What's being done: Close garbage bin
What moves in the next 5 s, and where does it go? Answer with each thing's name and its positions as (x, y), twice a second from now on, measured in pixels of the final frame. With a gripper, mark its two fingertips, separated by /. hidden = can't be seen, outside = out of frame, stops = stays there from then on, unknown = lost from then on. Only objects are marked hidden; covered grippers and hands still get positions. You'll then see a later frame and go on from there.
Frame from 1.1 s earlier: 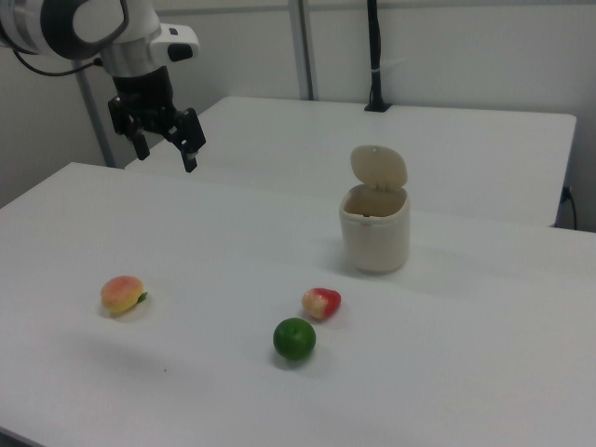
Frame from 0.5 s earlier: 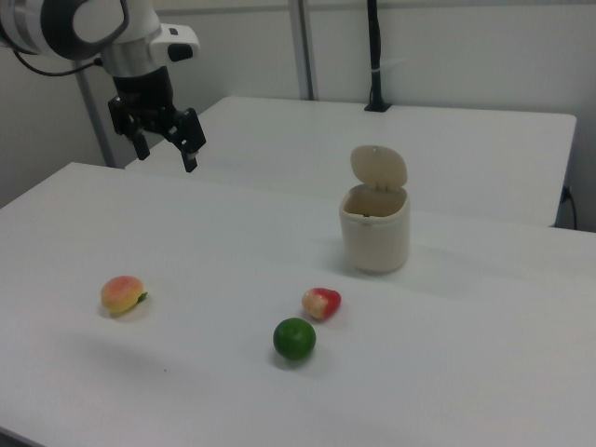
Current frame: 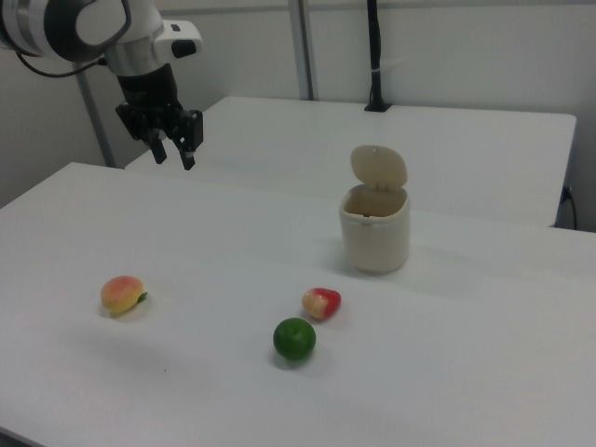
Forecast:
small cream garbage bin with hinged lid: (375, 214) (375, 214) (375, 214) (375, 214) (375, 214) (375, 215) (375, 215) (374, 218) (373, 222) stops
gripper: (190, 166)/(164, 161) (181, 160)/(181, 159) (225, 136)/(225, 136) (295, 112)/(295, 112) (346, 99)/(346, 99) (372, 115)/(372, 115) (378, 137)/(378, 137) (379, 151)/(379, 151) (374, 175)/(373, 175) (368, 192)/(367, 192) (363, 197)/(363, 197)

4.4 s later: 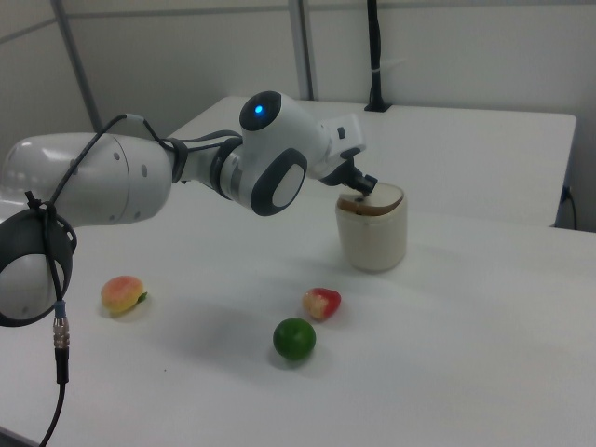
gripper: (368, 190)/(368, 190) (363, 197)/(363, 197) (363, 200)/(362, 200) (362, 199)/(362, 199) (353, 192)/(353, 192) (313, 185)/(300, 179) (254, 171)/(217, 149) (187, 154)/(153, 132) (140, 167)/(103, 153) (175, 178)/(134, 168) (183, 175)/(142, 165)

